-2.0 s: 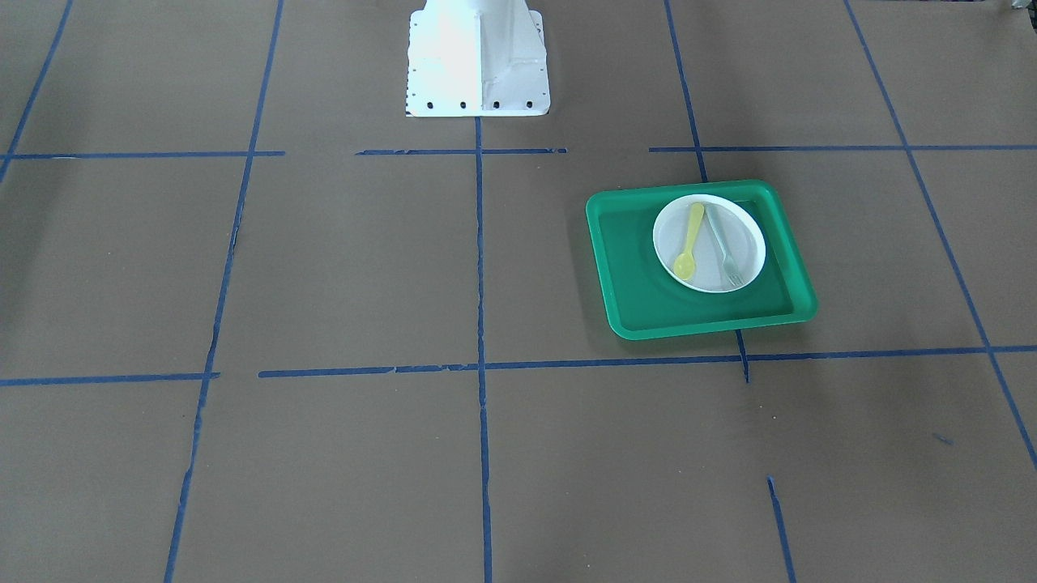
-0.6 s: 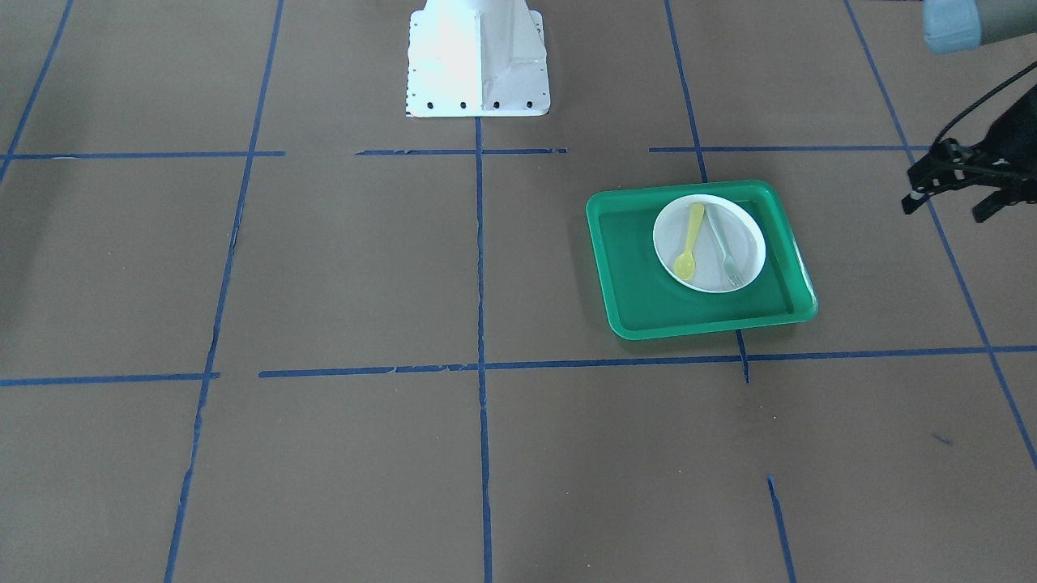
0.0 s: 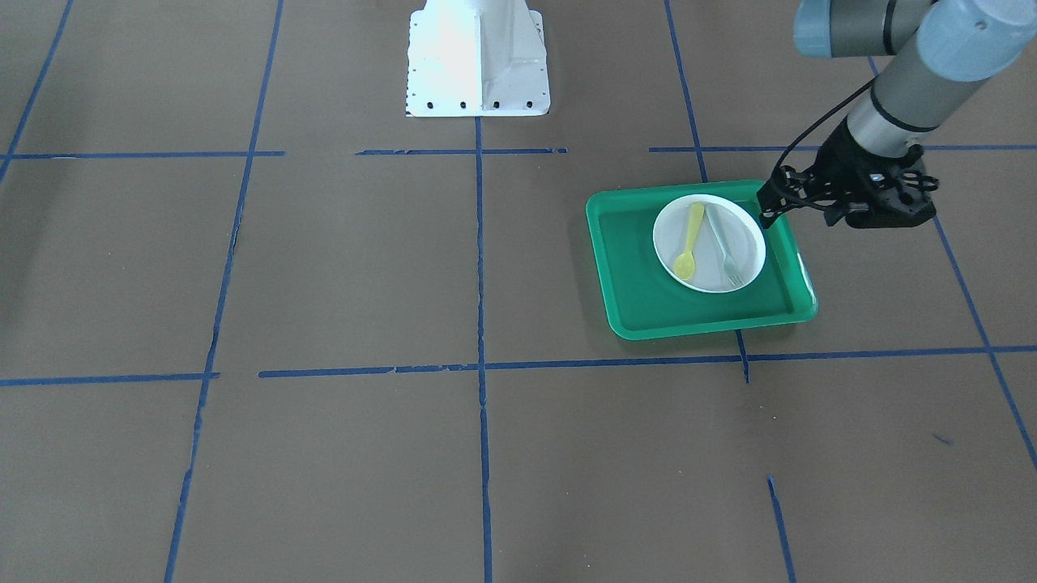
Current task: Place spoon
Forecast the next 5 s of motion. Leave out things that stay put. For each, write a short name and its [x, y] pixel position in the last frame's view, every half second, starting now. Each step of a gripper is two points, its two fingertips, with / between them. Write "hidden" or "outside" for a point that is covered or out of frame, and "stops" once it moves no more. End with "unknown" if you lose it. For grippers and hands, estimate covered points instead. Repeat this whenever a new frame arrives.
yellow plastic spoon: [689, 241] [689, 241] [689, 241] [689, 241] [689, 241] [689, 241] [687, 241] [686, 241] [689, 243] [705, 233] [715, 223]
robot's left gripper: [806, 223]/[748, 225] [739, 234]/[687, 237] [716, 239]/[672, 241] [710, 247]/[672, 248] [705, 247]/[669, 248] [701, 247]/[670, 247] [696, 245]/[669, 246] [691, 245]/[676, 246] [686, 246]/[681, 246] [692, 236]/[687, 236] [721, 214]/[715, 214]

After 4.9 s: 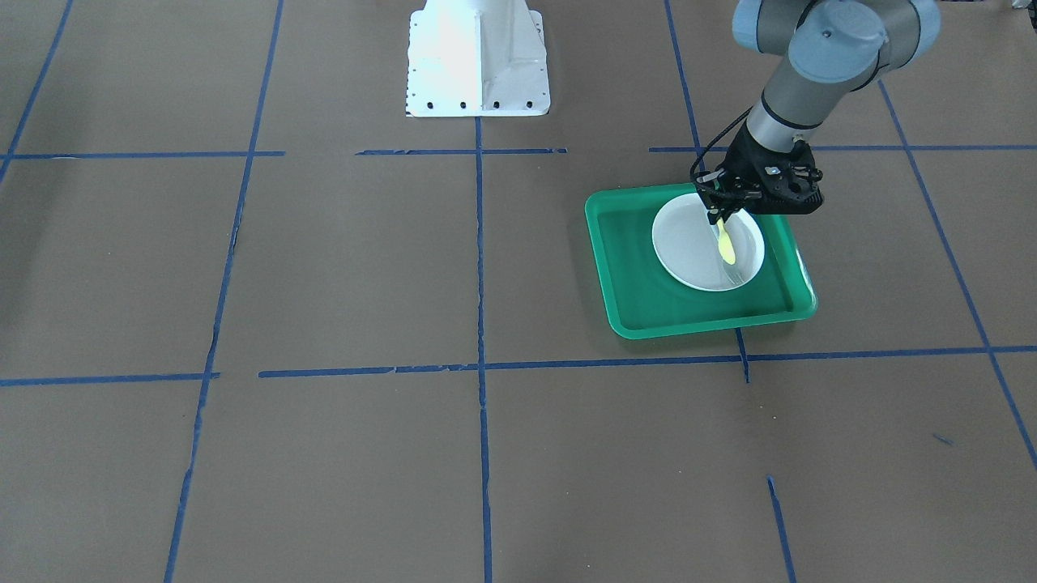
yellow plastic spoon: [719, 223] [706, 222] [681, 228] [647, 240] [634, 245] [634, 251] [636, 259] stops
robot's left gripper: [716, 222]/[711, 222] [706, 213]/[701, 213] [660, 226]/[655, 226] [635, 242]/[630, 242] [629, 246]/[624, 246] [629, 253]/[623, 253] [644, 251]/[611, 252] [687, 236]/[633, 236] [801, 234]/[732, 228] [1022, 253]/[948, 246] outside

